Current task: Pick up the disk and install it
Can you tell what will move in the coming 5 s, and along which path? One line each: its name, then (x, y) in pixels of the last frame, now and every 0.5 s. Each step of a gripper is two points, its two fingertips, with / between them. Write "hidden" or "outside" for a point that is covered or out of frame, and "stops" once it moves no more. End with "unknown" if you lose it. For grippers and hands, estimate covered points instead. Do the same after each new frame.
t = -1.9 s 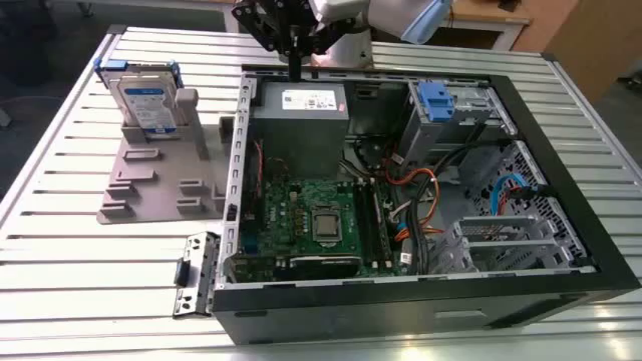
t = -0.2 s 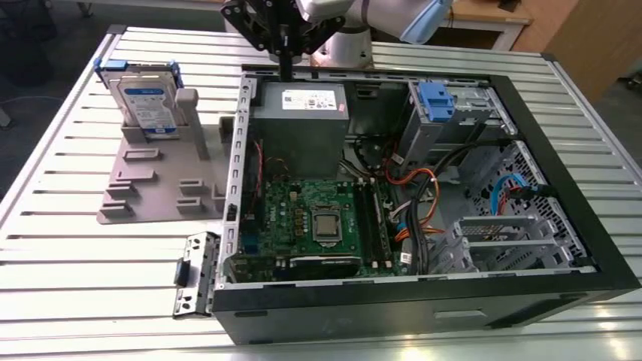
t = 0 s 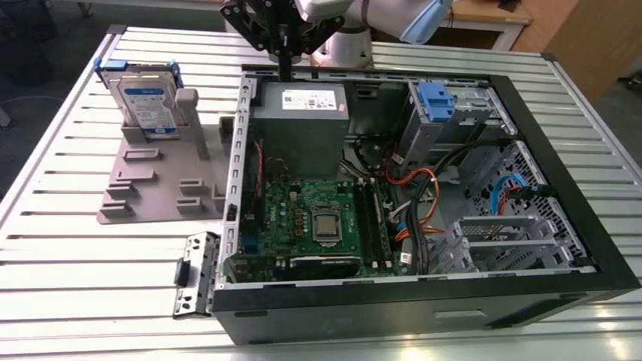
gripper: (288, 77)/(287, 77) (286, 77)/(286, 77) (285, 77)/(285, 77) (284, 77)/(284, 77) (283, 77)/(282, 77) (281, 77)/(281, 77) (279, 77)/(279, 77) (277, 77)/(277, 77) (274, 76)/(273, 76) (270, 76)/(270, 76) (268, 76)/(267, 76)

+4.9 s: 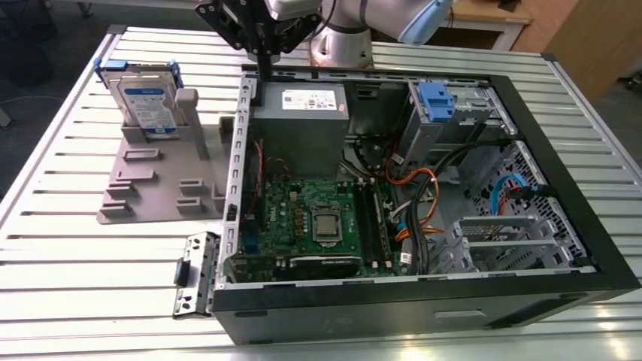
gripper: (268, 76)/(268, 76) (265, 76)/(265, 76) (262, 76)/(262, 76) (259, 76)/(259, 76) (256, 76)/(256, 76) (253, 76)/(252, 76) (250, 76)/(250, 76) (248, 76)/(248, 76) (246, 76)/(246, 76) stops

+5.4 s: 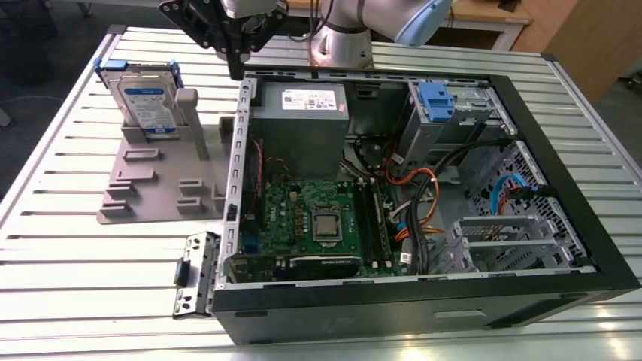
gripper: (240, 75)/(240, 75) (239, 75)/(239, 75) (238, 75)/(238, 75) (237, 75)/(237, 75) (234, 75)/(234, 75) (232, 75)/(232, 75) (232, 75)/(232, 75) stops

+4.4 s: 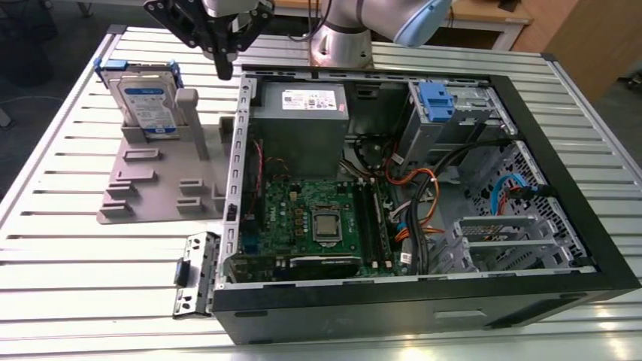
gripper: (228, 75)/(228, 75) (227, 75)/(227, 75) (226, 75)/(226, 75) (224, 75)/(224, 75) (223, 75)/(222, 75) (221, 75)/(221, 75) (220, 74)/(220, 74) (218, 74)/(218, 74) (217, 74)/(217, 74) stops

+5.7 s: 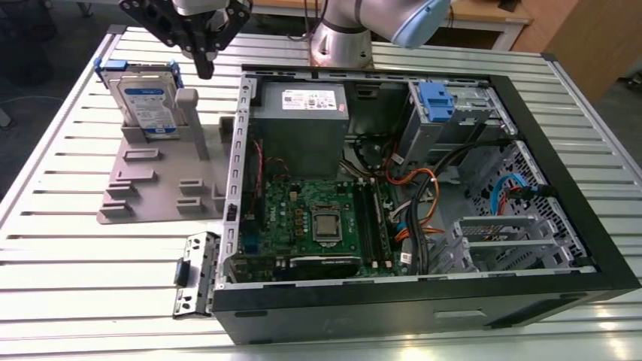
gripper: (209, 74)/(209, 74) (207, 74)/(206, 74) (205, 74)/(204, 74) (203, 74)/(202, 74) (201, 74)/(200, 74) (198, 74)/(198, 74) (196, 74)/(196, 74) (194, 73)/(194, 73) (192, 73)/(192, 73) (188, 73)/(188, 73) (181, 73)/(181, 73)

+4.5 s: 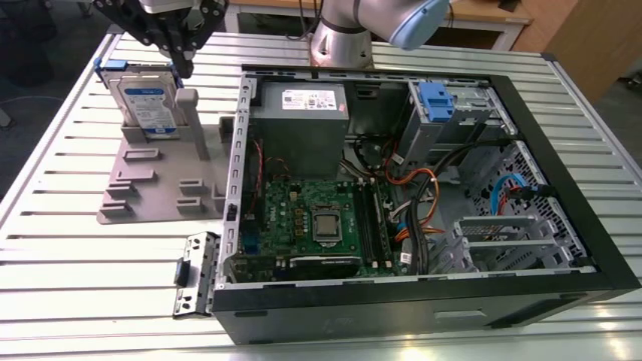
gripper: (188, 73)/(188, 73) (181, 73)/(181, 73) (175, 74)/(175, 74) (169, 76)/(169, 76) (157, 77)/(157, 77) (151, 77)/(150, 76) (145, 75)/(144, 75) (139, 74)/(139, 74) (137, 73)/(137, 73) (134, 74)/(134, 74) (131, 75)/(131, 75)

